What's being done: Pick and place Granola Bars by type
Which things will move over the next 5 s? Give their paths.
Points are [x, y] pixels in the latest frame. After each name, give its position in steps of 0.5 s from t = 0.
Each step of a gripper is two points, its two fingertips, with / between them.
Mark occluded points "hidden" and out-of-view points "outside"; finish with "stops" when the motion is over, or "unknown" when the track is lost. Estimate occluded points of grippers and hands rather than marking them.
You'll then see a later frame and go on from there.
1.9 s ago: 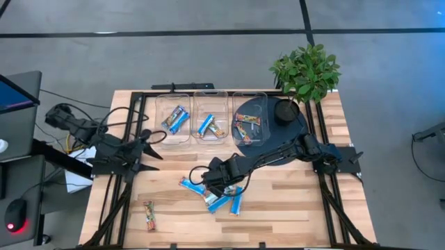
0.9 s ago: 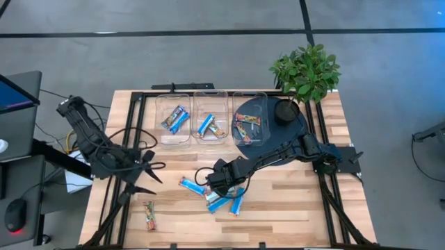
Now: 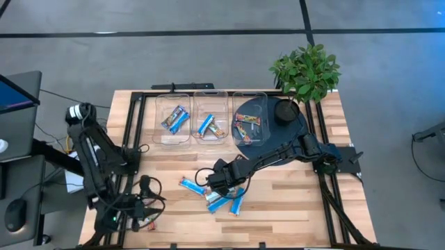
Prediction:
multicoloured granola bar: [224, 190] [223, 188] hidden hidden hidden hidden [207, 111] stops
robot's left gripper: [166, 200]/[164, 210] [158, 194]/[158, 204] [156, 187]/[157, 197] [156, 187]/[157, 196] [157, 187]/[157, 196] [157, 187]/[157, 196] [156, 188]/[156, 197] [156, 192]/[156, 201] [173, 189]/[172, 197] stops
robot's right gripper: [227, 175]/[229, 173] [220, 175]/[222, 172] [199, 162]/[201, 160] [199, 120]/[202, 119] [202, 115]/[205, 114] [201, 118]/[209, 113] [197, 136]/[204, 127] [207, 188]/[210, 178] [215, 215]/[218, 205] [215, 217]/[215, 208] [214, 213]/[214, 206]

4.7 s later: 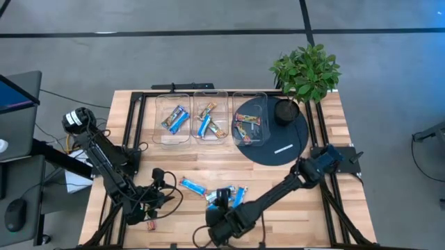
blue granola bar: [193, 186] [193, 186] [193, 186] [193, 186] [193, 186] [193, 186] [193, 186] [190, 183] [184, 175] [179, 168] [175, 163]
blue granola bar: [220, 203] hidden hidden hidden hidden hidden hidden [211, 196] [202, 184] [193, 171] [188, 163]
white and blue granola bar: [220, 193] [220, 193] [220, 193] [220, 192] [220, 192] [220, 192] [220, 192] [220, 189] [220, 185] [221, 181] [221, 178]
robot's left gripper: [176, 188]/[175, 196] [176, 189]/[174, 197] [175, 189]/[174, 198] [175, 189]/[174, 198] [175, 190]/[174, 198] [173, 192]/[171, 200] [173, 191]/[172, 200] [173, 191]/[172, 200] [174, 190]/[173, 199] [180, 175]/[180, 184] [187, 165]/[188, 174]
robot's right gripper: [214, 212]/[214, 205] [217, 212]/[216, 205] [218, 206]/[217, 196] [220, 209]/[219, 200] [207, 210]/[206, 202] [218, 214]/[217, 209] [221, 208]/[221, 208] [216, 199]/[216, 199] [194, 179]/[194, 179] [198, 188]/[198, 188] [211, 194]/[211, 193]

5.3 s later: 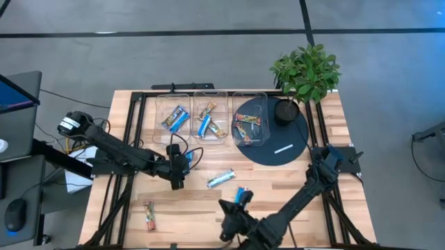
blue granola bar: [188, 163] [188, 166] [188, 175] [184, 187] [181, 190] [179, 190] [179, 190] [180, 190] [183, 192] [186, 195] [187, 197]
robot's left gripper: [188, 161]/[189, 171] [185, 161]/[187, 171] [186, 174]/[184, 185] [182, 187]/[178, 197] [179, 186]/[178, 196] [177, 187]/[175, 198] [170, 181]/[170, 192] [175, 190]/[173, 200] [182, 192]/[178, 202] [182, 188]/[181, 198] [186, 195]/[184, 205]

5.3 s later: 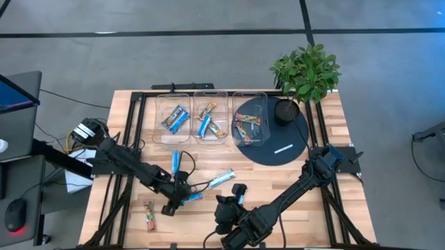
blue granola bar: [188, 199] [188, 199] [188, 198] [190, 197] [195, 192] [193, 163] [182, 123] hidden hidden hidden hidden
robot's left gripper: [186, 193]/[182, 203] [182, 194]/[180, 199] [182, 194]/[181, 200] [184, 193]/[182, 197] [190, 192]/[189, 196] [187, 162]/[187, 166] [170, 122]/[171, 126] [170, 113]/[172, 116] [162, 113]/[164, 117] [161, 116]/[164, 122] [172, 134]/[173, 141]

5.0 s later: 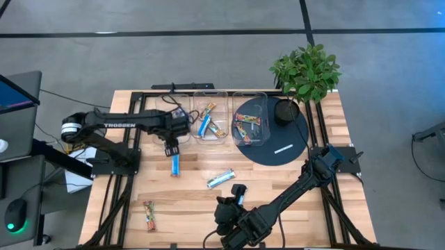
robot's left gripper: [173, 135]/[174, 142] [190, 144]/[190, 152] [206, 161]/[204, 170] [208, 166]/[206, 175] [208, 166]/[206, 175] [207, 167]/[204, 176] [214, 164]/[212, 173] [221, 159]/[220, 168] [223, 161]/[222, 170] [223, 175]/[220, 184] [222, 181]/[218, 190]
robot's right gripper: [218, 198]/[218, 198] [217, 196]/[217, 196] [217, 196]/[217, 196] [217, 196]/[217, 196] [217, 196]/[217, 196] [217, 196]/[217, 196] [223, 209]/[223, 209] stops

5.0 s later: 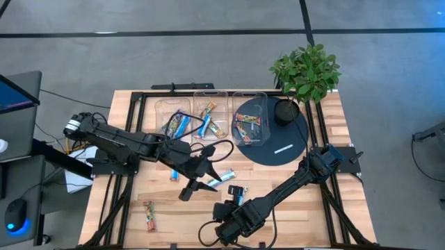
robot's left gripper: [222, 181]/[218, 190] [209, 186]/[205, 193] [177, 184]/[173, 191] [160, 172]/[158, 180] [159, 169]/[158, 177] [160, 174]/[158, 181] [161, 175]/[159, 183] [161, 176]/[160, 183] [164, 176]/[162, 184] [166, 171]/[165, 179] [168, 167]/[167, 174]
robot's right gripper: [223, 208]/[223, 208] [220, 213]/[220, 213] [223, 220]/[223, 218] [232, 220]/[232, 213] [240, 209]/[238, 200] [243, 202]/[238, 192] [242, 200]/[235, 191] [236, 207]/[232, 198] [234, 205]/[233, 201] [220, 203]/[220, 199] [202, 157]/[205, 154]

